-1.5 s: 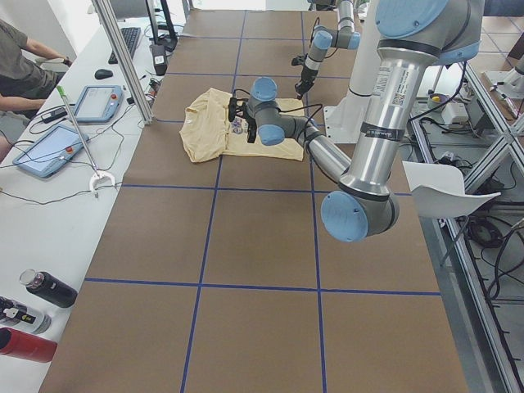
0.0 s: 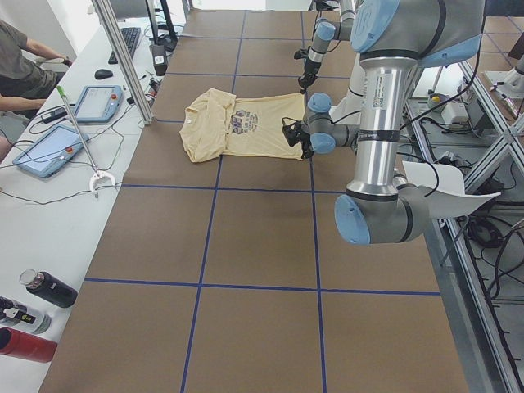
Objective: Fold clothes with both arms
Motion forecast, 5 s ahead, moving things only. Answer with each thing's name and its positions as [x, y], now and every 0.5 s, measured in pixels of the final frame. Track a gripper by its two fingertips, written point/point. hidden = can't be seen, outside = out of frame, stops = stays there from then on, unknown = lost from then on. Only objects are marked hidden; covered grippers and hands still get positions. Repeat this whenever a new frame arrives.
robot's left gripper: [302, 158]/[295, 144] [302, 161]/[296, 149] [301, 161]/[296, 151] [300, 161]/[296, 153] [300, 162]/[296, 154] [300, 161]/[297, 155] [300, 161]/[297, 156] [300, 161]/[298, 157] [300, 158]/[299, 158] [303, 148]/[302, 148] [311, 138]/[311, 138]
robot's right gripper: [302, 94]/[302, 94] [302, 94]/[302, 94] [302, 94]/[302, 94] [302, 94]/[302, 94] [302, 94]/[302, 94] [302, 93]/[302, 93] [302, 93]/[302, 93] [302, 93]/[302, 93] [302, 93]/[302, 93] [303, 91]/[303, 91] [310, 86]/[310, 85]

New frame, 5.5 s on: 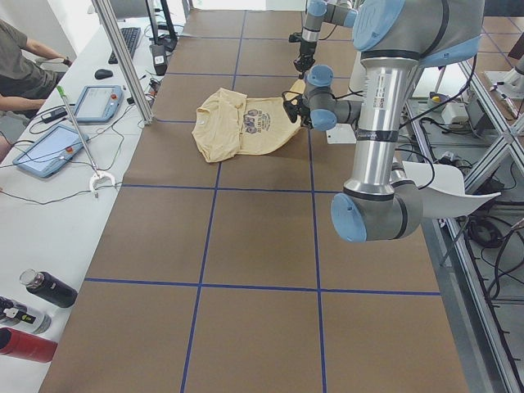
pale yellow printed T-shirt: [247, 123] [241, 123] [234, 123] [229, 124] stops
robot's left gripper: [305, 127]/[305, 127] [263, 122]/[263, 121] [243, 126]/[243, 126] [223, 131]/[223, 131] [210, 139]/[209, 139] [201, 143]/[201, 142] [196, 147]/[196, 147] [193, 149]/[192, 147] [186, 148]/[184, 142] [191, 138]/[189, 132] [194, 138]/[192, 131]
robot's right gripper: [302, 80]/[303, 80] [272, 72]/[273, 72] [250, 65]/[250, 65] [230, 69]/[230, 69] [220, 77]/[220, 77] [214, 83]/[214, 83] [210, 86]/[210, 86] [204, 88]/[211, 85] [205, 85]/[214, 82] [231, 83]/[241, 81] [247, 91]/[259, 90]

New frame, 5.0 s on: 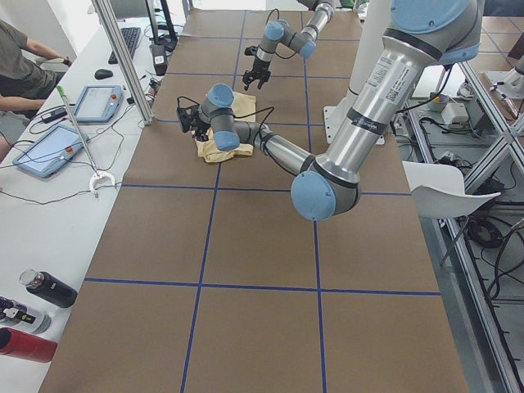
pale yellow printed T-shirt: [225, 126] [225, 126] [225, 126] [225, 126] [230, 124] [234, 121] [242, 119] [253, 117] [264, 116] stops
robot's left gripper: [194, 138]/[192, 131] [192, 138]/[190, 131] [193, 139]/[191, 132] [193, 140]/[191, 133] [194, 142]/[192, 135] [195, 139]/[193, 132] [207, 125]/[206, 117] [230, 123]/[226, 114] [259, 131]/[256, 124] [265, 136]/[263, 130] [259, 142]/[258, 135]
robot's right gripper: [247, 91]/[259, 89] [249, 94]/[260, 93] [247, 96]/[258, 95] [249, 98]/[258, 97] [253, 97]/[253, 97] [264, 87]/[264, 87] [303, 86]/[303, 86] [313, 84]/[319, 80] [273, 64]/[287, 61] [238, 58]/[252, 55] [234, 59]/[247, 56]

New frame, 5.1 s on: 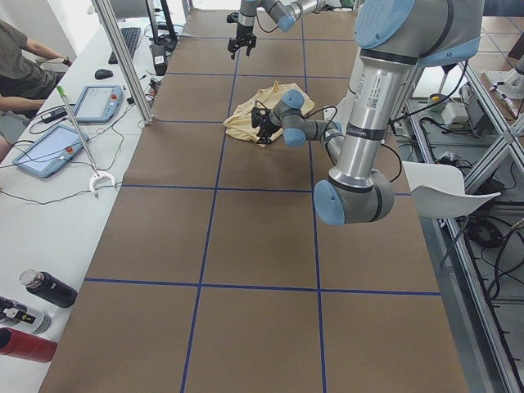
robot's left gripper: [258, 143]/[258, 136] [258, 148]/[258, 142] [264, 146]/[264, 139] [265, 148]/[265, 141] [265, 149]/[265, 143] [263, 146]/[263, 146] stops

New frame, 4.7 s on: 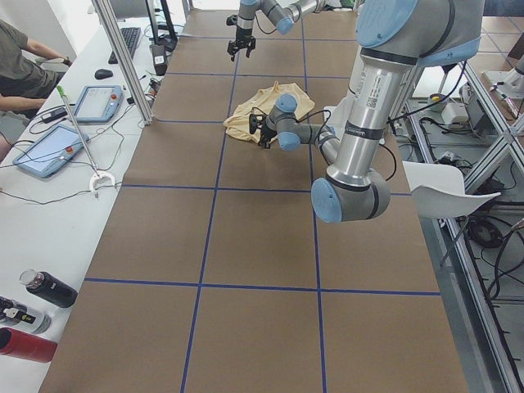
pale yellow printed T-shirt: [267, 115] [266, 115] [265, 116] [258, 119] [252, 122] [246, 126] stops
robot's left gripper: [259, 145]/[259, 145] [259, 143]/[259, 143] [246, 143]/[246, 142] [221, 140]/[221, 140] [195, 139]/[195, 139] [187, 138]/[187, 135] [203, 143]/[205, 133] [209, 143]/[211, 133] stops
robot's right gripper: [233, 61]/[247, 58] [233, 61]/[247, 57] [233, 60]/[246, 57] [232, 59]/[246, 56] [231, 58]/[245, 55] [231, 59]/[245, 56] [242, 76]/[257, 74] [262, 96]/[276, 96] [273, 106]/[287, 105] [273, 110]/[287, 109] [273, 112]/[287, 111]

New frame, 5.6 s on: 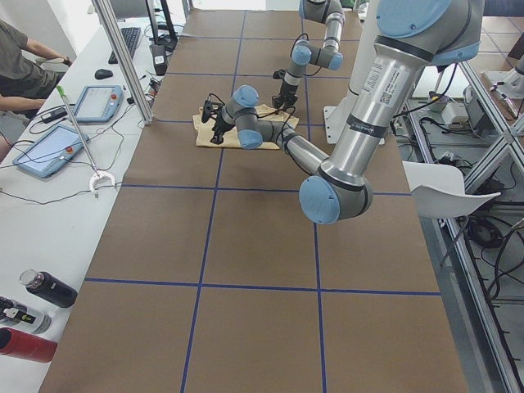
pale yellow printed T-shirt: [244, 127] [244, 127] [244, 127] [244, 127] [244, 127] [244, 127] [244, 127] [244, 127] [248, 125] [252, 123] [256, 121]
robot's left gripper: [212, 142]/[214, 131] [212, 142]/[214, 131] [222, 143]/[222, 131] [263, 139]/[260, 128] [283, 147]/[277, 137] [284, 146]/[278, 137] [284, 148]/[278, 140] [281, 145]/[281, 145] [286, 136]/[286, 136] [297, 113]/[297, 113] [284, 110]/[284, 110]
robot's right gripper: [276, 114]/[283, 113] [279, 113]/[279, 113] [279, 111]/[280, 111] [280, 109]/[281, 109] [281, 109]/[281, 109] [281, 109]/[282, 109] [281, 109]/[282, 109] [281, 109]/[282, 109] [284, 105]/[284, 105] [295, 94]/[296, 94] [281, 84]/[281, 84]

